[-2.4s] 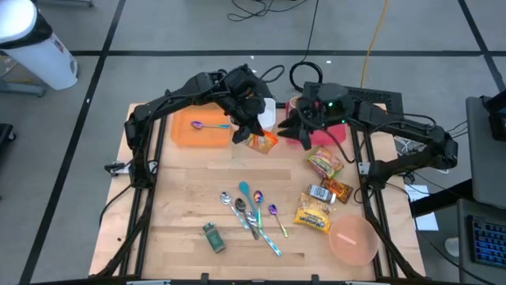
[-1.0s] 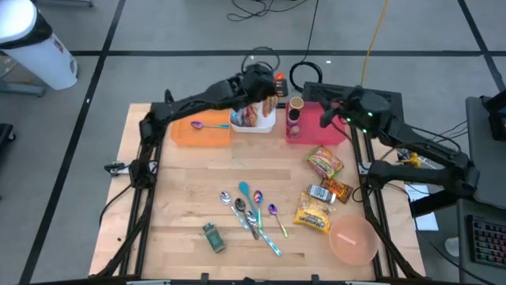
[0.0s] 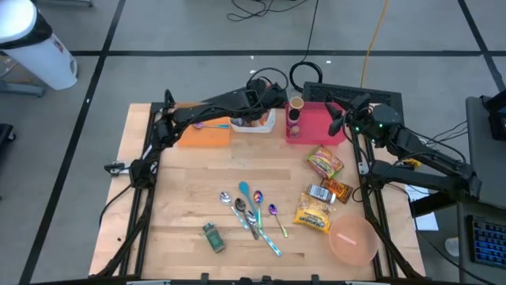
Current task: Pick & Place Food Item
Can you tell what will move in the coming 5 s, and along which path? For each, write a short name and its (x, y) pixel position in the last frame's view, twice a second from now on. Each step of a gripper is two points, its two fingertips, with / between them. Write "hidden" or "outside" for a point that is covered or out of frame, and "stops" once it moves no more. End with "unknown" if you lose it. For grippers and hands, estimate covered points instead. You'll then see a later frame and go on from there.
robot's left gripper: (267, 93)/(267, 93) (264, 99)/(264, 99) (262, 100)/(262, 100) (256, 100)/(256, 100) (256, 101)/(257, 101) (259, 101)/(260, 101) (260, 102)/(261, 102) (256, 102)/(265, 103) (253, 84)/(265, 89) (226, 100)/(235, 109) (210, 145)/(217, 156)
robot's right gripper: (325, 103)/(332, 98) (325, 104)/(332, 99) (323, 105)/(330, 100) (321, 105)/(328, 100) (319, 105)/(325, 100) (319, 106)/(325, 101) (319, 106)/(325, 101) (319, 106)/(325, 101) (317, 109)/(322, 104) (314, 114)/(318, 108) (309, 125)/(311, 120)

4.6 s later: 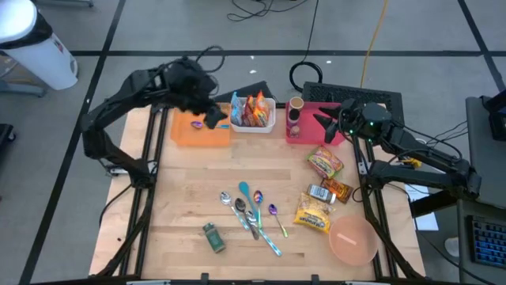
silver spoon with blue patterned handle: (235, 211) (235, 211) (235, 211) (235, 211) (235, 211) (235, 211) (234, 210) (239, 199) (248, 181) (257, 168) (263, 170)
robot's left gripper: (220, 108)/(228, 116) (208, 154)/(214, 166) (211, 185)/(215, 195) (217, 184)/(223, 192) (220, 190)/(226, 198) (224, 196)/(229, 203) (225, 199)/(225, 199) (213, 173)/(214, 173) (216, 152)/(216, 152) (240, 156)/(240, 156) (249, 155)/(249, 155)
robot's right gripper: (314, 114)/(318, 108) (307, 130)/(309, 126) (296, 154)/(294, 150) (278, 169)/(275, 165) (276, 172)/(274, 167) (277, 176)/(274, 172) (277, 176)/(274, 172) (280, 173)/(275, 168) (267, 170)/(266, 160) (255, 167)/(256, 160) (253, 160)/(254, 154)

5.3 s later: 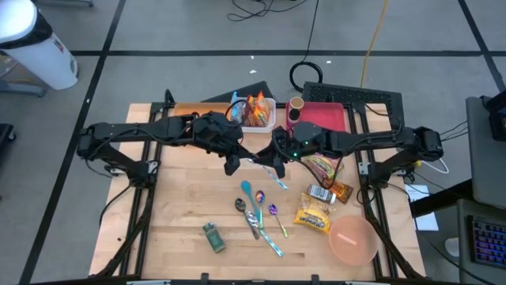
silver spoon with blue patterned handle: (266, 172) (267, 169) (268, 165) (271, 152) (268, 133) (268, 136) (268, 136) (266, 133) (263, 129) (232, 104) (198, 94)
robot's left gripper: (251, 155)/(251, 155) (251, 155)/(251, 156) (249, 146)/(251, 151) (249, 138)/(252, 147) (263, 131)/(267, 139) (270, 127)/(273, 136) (271, 129)/(272, 132) (271, 130)/(271, 131) (267, 126)/(268, 127) (232, 93)/(232, 94) (194, 88)/(195, 87)
robot's right gripper: (254, 160)/(254, 156) (254, 158)/(254, 158) (254, 154)/(254, 154) (259, 137)/(259, 137) (260, 114)/(260, 114) (259, 117)/(259, 117) (259, 117)/(259, 117) (259, 119)/(259, 118) (269, 107)/(271, 102) (292, 98)/(294, 92) (313, 94)/(316, 88)

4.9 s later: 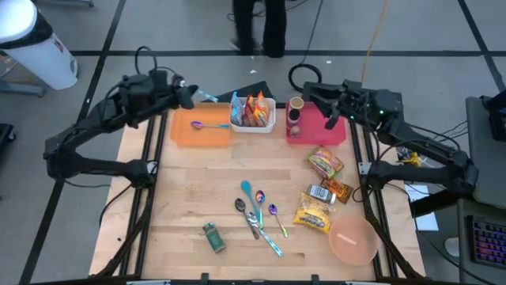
silver spoon with blue patterned handle: (197, 91) (202, 107) (200, 115) (203, 114) (206, 115) (206, 114) (206, 118) (207, 125) stops
robot's left gripper: (197, 86)/(198, 86) (202, 103)/(203, 102) (200, 113)/(200, 113) (203, 113)/(204, 113) (205, 114)/(206, 113) (204, 114)/(204, 113) (205, 117)/(205, 116) (204, 115)/(204, 114) (203, 112)/(203, 109) (206, 107)/(206, 103) (218, 69)/(217, 67)
robot's right gripper: (310, 94)/(313, 88) (318, 104)/(321, 98) (318, 107)/(321, 101) (313, 108)/(316, 102) (311, 109)/(314, 104) stops

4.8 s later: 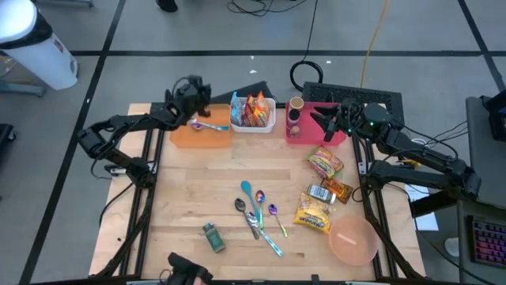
robot's left gripper: (211, 87)/(210, 84) (221, 80)/(219, 82) (229, 129)/(231, 130) (220, 143)/(222, 146) (215, 152)/(217, 156) (224, 162)/(225, 166) (238, 191)/(237, 193) (246, 182)/(244, 185) (262, 165)/(254, 174) (249, 203)/(247, 212) (219, 234)/(230, 233)
robot's right gripper: (310, 112)/(314, 107) (309, 118)/(311, 113) (309, 120)/(310, 115) (306, 127)/(307, 122) (297, 131)/(296, 127) (280, 157)/(275, 154) (274, 160)/(270, 157) (275, 159)/(270, 156) (275, 159)/(271, 155) (286, 171)/(278, 167) (302, 198)/(291, 194)

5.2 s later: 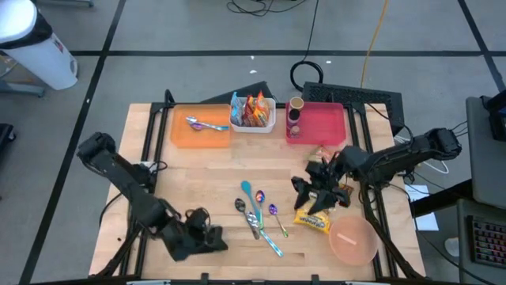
green spice bottle: hidden (213, 237) (213, 237) (213, 237) (213, 238) (213, 238) (216, 239) (243, 214) (256, 196) (259, 183) (256, 177)
robot's left gripper: (215, 251)/(229, 248) (208, 247)/(225, 241) (208, 243)/(225, 236) (209, 242)/(225, 235) (207, 244)/(223, 238) (209, 245)/(225, 239) (214, 245)/(224, 242) (240, 220)/(248, 221) (261, 197)/(266, 202) (262, 187)/(262, 193) (256, 185)/(254, 192)
robot's right gripper: (308, 214)/(295, 209) (305, 222)/(293, 216) (302, 221)/(292, 215) (302, 221)/(292, 215) (302, 221)/(292, 216) (302, 221)/(291, 216) (301, 221)/(291, 216) (299, 206)/(289, 201) (298, 187)/(287, 183) (274, 165)/(267, 160) (260, 159)/(256, 153)

